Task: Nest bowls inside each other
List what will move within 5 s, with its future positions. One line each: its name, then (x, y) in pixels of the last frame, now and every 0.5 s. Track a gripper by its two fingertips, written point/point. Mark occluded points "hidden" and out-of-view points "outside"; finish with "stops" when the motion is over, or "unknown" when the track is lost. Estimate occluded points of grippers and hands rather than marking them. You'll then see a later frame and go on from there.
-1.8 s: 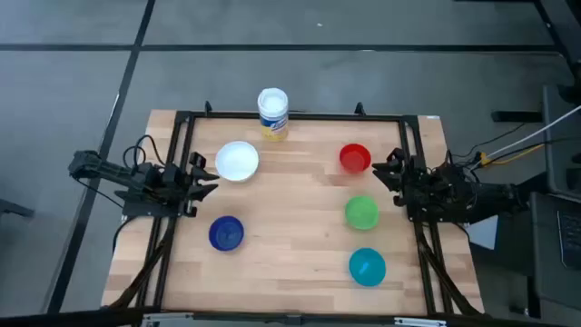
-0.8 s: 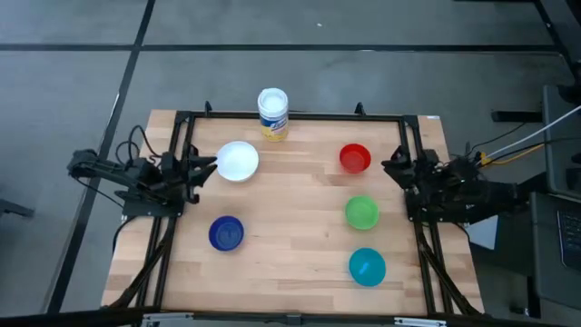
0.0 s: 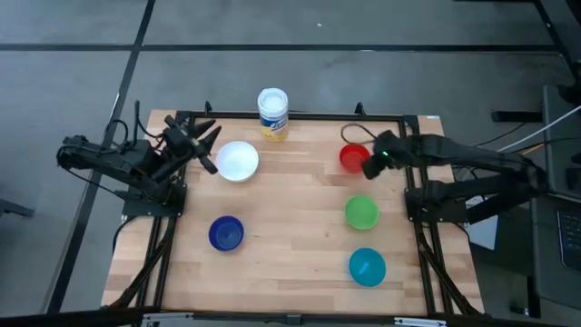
red bowl: (355, 158) (355, 158) (355, 158) (354, 158) (346, 153) (320, 119) (313, 109) (302, 109) (300, 107) (298, 106) (294, 103)
robot's left gripper: (217, 121)/(222, 126) (218, 121)/(222, 126) (221, 122)/(225, 128) (221, 123)/(225, 128) (219, 120)/(223, 125) (228, 131)/(231, 135) (266, 119)/(271, 126) (268, 109)/(276, 117) (281, 106)/(288, 113) (280, 102)/(285, 107) (279, 99)/(279, 99)
robot's right gripper: (369, 160)/(377, 156) (359, 149)/(366, 146) (365, 152)/(373, 149) (362, 153)/(368, 150) (358, 153)/(359, 153) (328, 108)/(328, 108) (323, 93)/(323, 93) (310, 91)/(310, 91) (309, 90)/(309, 90) (306, 89)/(306, 89) (303, 92)/(304, 92)

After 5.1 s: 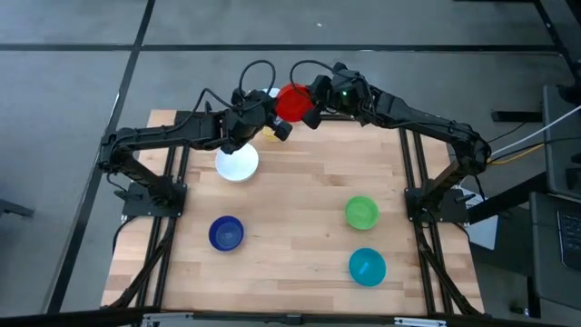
red bowl: (293, 103) (284, 115) (229, 125) (233, 149) (237, 166) (238, 153) (239, 157) (237, 158) (236, 162) stops
robot's left gripper: (278, 98)/(278, 98) (266, 102)/(266, 102) (211, 114)/(211, 114) (209, 149)/(209, 149) (226, 153)/(226, 153) (227, 144)/(227, 144) (226, 152)/(226, 152) (224, 152)/(225, 152) (226, 155)/(227, 156) (236, 148)/(239, 151) (208, 189)/(209, 193)
robot's right gripper: (299, 96)/(300, 94) (290, 111)/(293, 99) (317, 113)/(319, 104) (338, 112)/(340, 102) (343, 111)/(344, 103) (356, 113)/(356, 105) (358, 114)/(358, 106) (358, 114)/(358, 106) (358, 114)/(358, 106) (357, 123)/(357, 116) (356, 134)/(356, 126)

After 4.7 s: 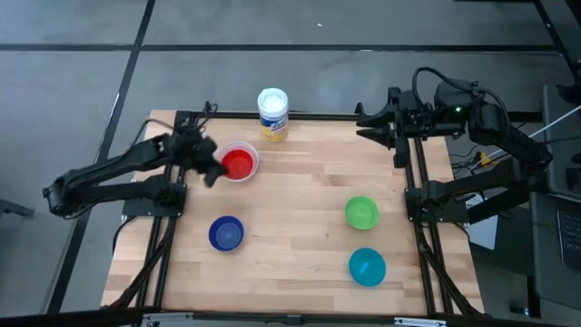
dark blue bowl: (226, 233) (226, 233) (226, 233) (226, 233) (225, 230) (224, 229) (224, 230) (223, 231) (219, 238) (216, 243) (216, 243)
robot's left gripper: (228, 171)/(229, 174) (209, 203)/(209, 207) (226, 215)/(227, 220) (230, 217)/(231, 222) (231, 213)/(232, 218) (231, 214)/(231, 219) (232, 213)/(232, 218) (232, 210)/(231, 215) (229, 212)/(229, 217) (230, 220)/(229, 225) (223, 222)/(222, 228)

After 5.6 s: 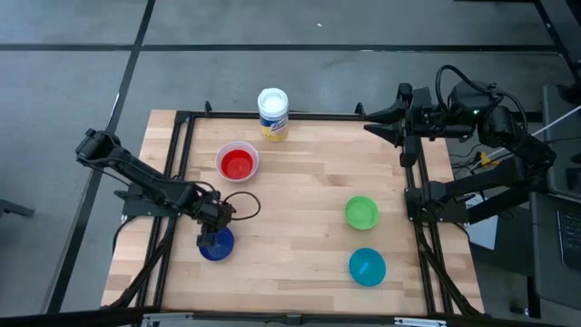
dark blue bowl: (216, 243) (239, 218) (241, 158) (236, 161) stops
green bowl: (361, 213) (361, 213) (361, 213) (361, 213) (361, 213) (361, 213) (361, 213) (361, 213) (361, 213) (357, 211) (333, 181)
robot's left gripper: (219, 225)/(219, 230) (237, 202)/(237, 203) (232, 150)/(232, 150) (227, 154)/(227, 154) (228, 155)/(228, 156) (246, 131)/(248, 136) (254, 144)/(255, 150) (274, 145)/(274, 152) (277, 137)/(277, 144) (275, 139)/(276, 146) (237, 137)/(238, 139)
robot's right gripper: (364, 127)/(364, 119) (364, 125)/(364, 117) (364, 125)/(364, 117) (364, 125)/(364, 117) (364, 125)/(364, 117) (365, 135)/(366, 126) (399, 183)/(402, 177) (372, 209)/(376, 203) (369, 203)/(373, 198) (369, 204)/(374, 200) (337, 176)/(337, 176)

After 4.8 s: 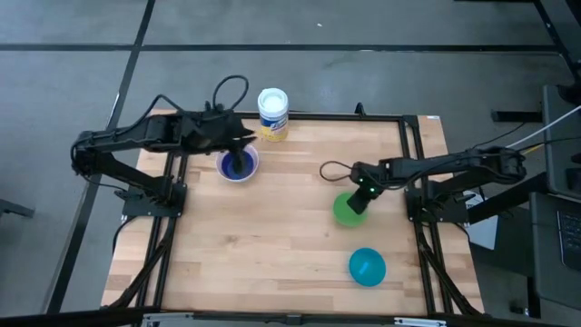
green bowl: (350, 209) (312, 150) (297, 140) (296, 135) (293, 133) (265, 138) (232, 153) (235, 162) (237, 161) stops
robot's left gripper: (255, 134)/(257, 138) (245, 140)/(248, 144) (271, 135)/(278, 141) (278, 123)/(283, 126) (279, 127)/(281, 128) (265, 124)/(265, 124) (213, 146)/(213, 146) (222, 157)/(222, 157) (224, 156)/(224, 156) (225, 153)/(230, 155) (242, 136)/(244, 141)
robot's right gripper: (356, 200)/(356, 200) (320, 133)/(320, 133) (304, 122)/(304, 121) (303, 117)/(303, 117) (301, 120)/(301, 120) (280, 127)/(281, 118) (298, 131)/(298, 119) (323, 146)/(321, 135) (340, 160)/(338, 149) (347, 166)/(346, 156) (361, 207)/(362, 199)

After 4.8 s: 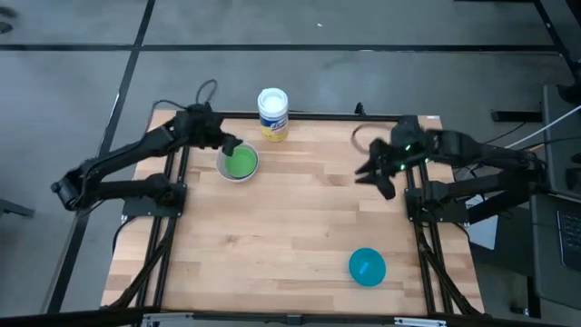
teal bowl: (367, 267) (367, 267) (367, 267) (368, 267) (369, 267) (367, 264) (356, 247) (304, 161) (291, 141) (289, 136) (287, 134)
robot's left gripper: (236, 139)/(242, 143) (245, 152)/(247, 158) (262, 157)/(264, 165) (261, 155)/(263, 163) (260, 156)/(263, 164) (260, 156)/(262, 165) (253, 152)/(257, 160) (248, 137)/(254, 142) (266, 142)/(271, 146) (273, 132)/(278, 136) (272, 133)/(272, 133)
robot's right gripper: (355, 181)/(355, 173) (377, 239)/(377, 232) (380, 261)/(382, 253) (372, 264)/(373, 257) (367, 255)/(369, 248) (372, 256)/(374, 247) (360, 235)/(360, 235) (314, 150)/(314, 150) (298, 121)/(298, 121) (296, 120)/(296, 120) (293, 124)/(293, 124)

